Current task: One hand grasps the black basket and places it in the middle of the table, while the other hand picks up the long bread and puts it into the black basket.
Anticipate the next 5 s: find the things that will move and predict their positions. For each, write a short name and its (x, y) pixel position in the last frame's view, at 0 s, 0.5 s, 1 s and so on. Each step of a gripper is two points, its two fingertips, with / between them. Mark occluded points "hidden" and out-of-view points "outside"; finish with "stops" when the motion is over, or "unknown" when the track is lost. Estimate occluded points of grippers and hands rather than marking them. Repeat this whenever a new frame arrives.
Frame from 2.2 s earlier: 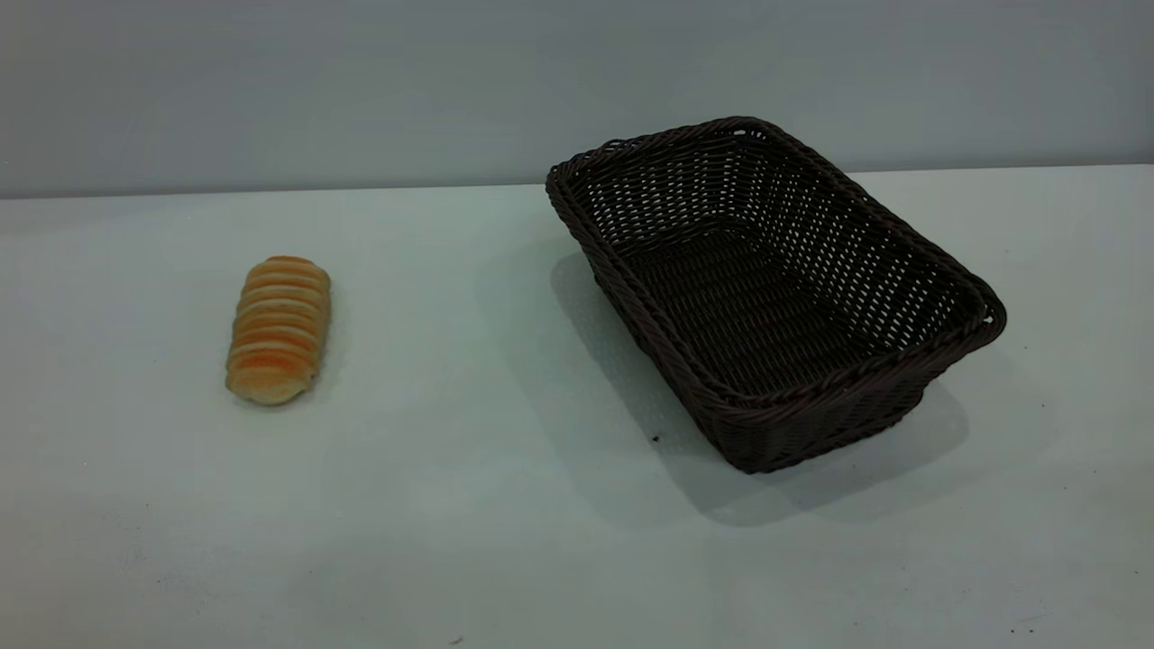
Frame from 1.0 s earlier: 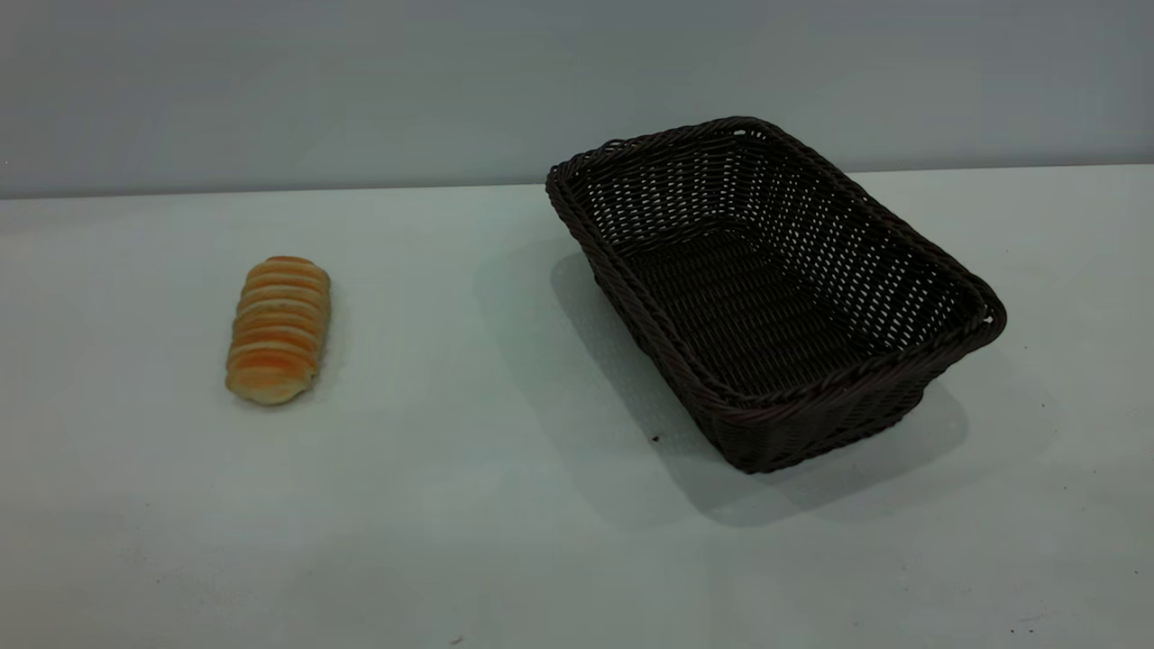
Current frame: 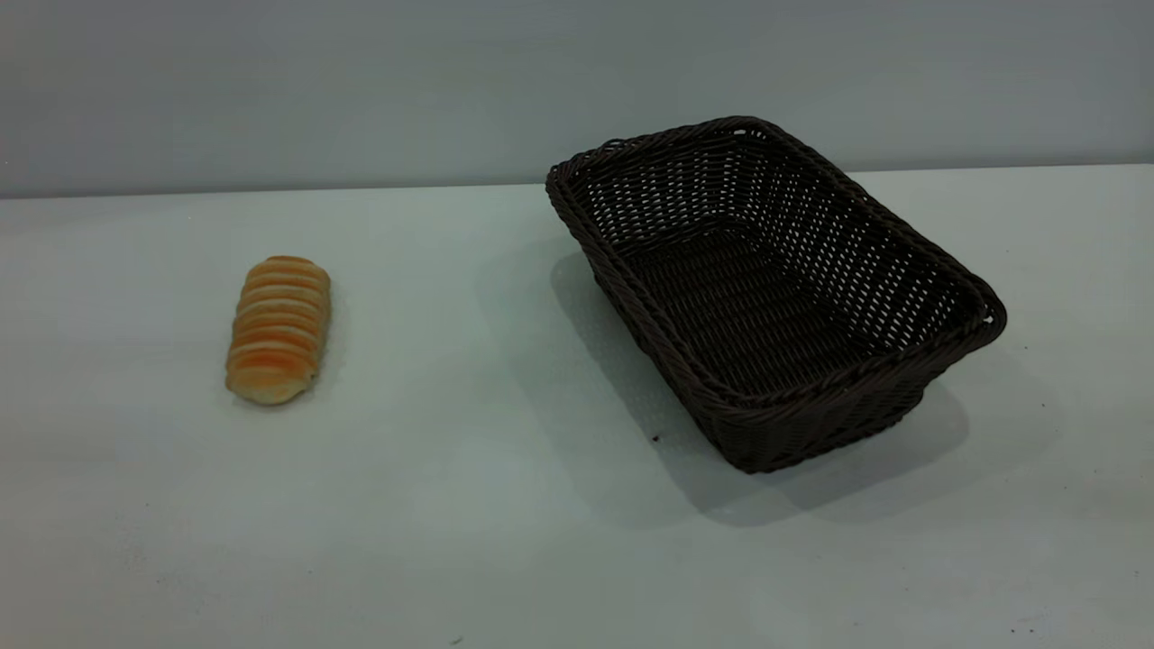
black wicker basket: (770, 294) (770, 294) (770, 294) (770, 294) (770, 294) (737, 309) (650, 345) (583, 377) (552, 396) stops
robot's right gripper: outside (1001, 449)/(1064, 443) (813, 401)/(891, 417) (840, 331)/(918, 377) (862, 357)/(930, 412) (909, 379)/(927, 396) (888, 326)/(900, 333) (758, 306)/(769, 310) (749, 341)/(771, 347) (820, 211)/(881, 246) (1128, 158)/outside

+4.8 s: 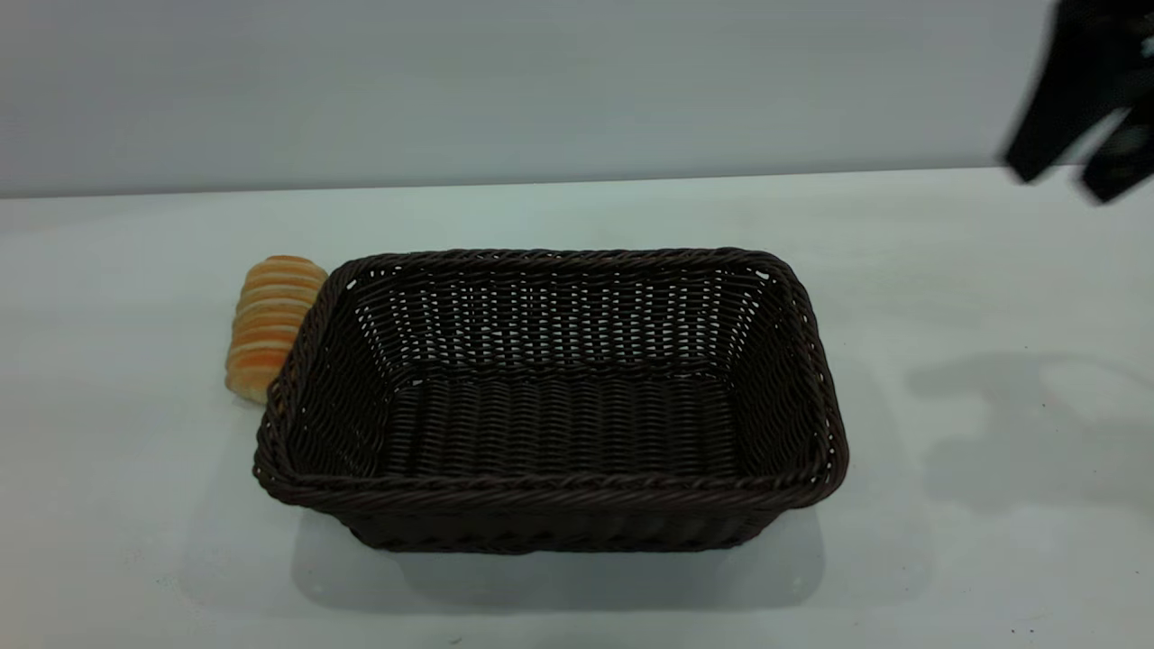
long ridged bread: (278, 330) (278, 330) (278, 330) (284, 326) (309, 282) (303, 164) (330, 183) (395, 351) (418, 411) stops
robot's left gripper: outside outside (140, 232)/(184, 243) (245, 299)/(278, 319) (278, 316)/(282, 318) (172, 149)/(176, 149) (358, 140)/(361, 139) (367, 240)/(387, 231) (257, 85)/(306, 77) outside outside
robot's right gripper: (1030, 167)/(1099, 185) outside outside outside outside outside outside outside outside outside outside

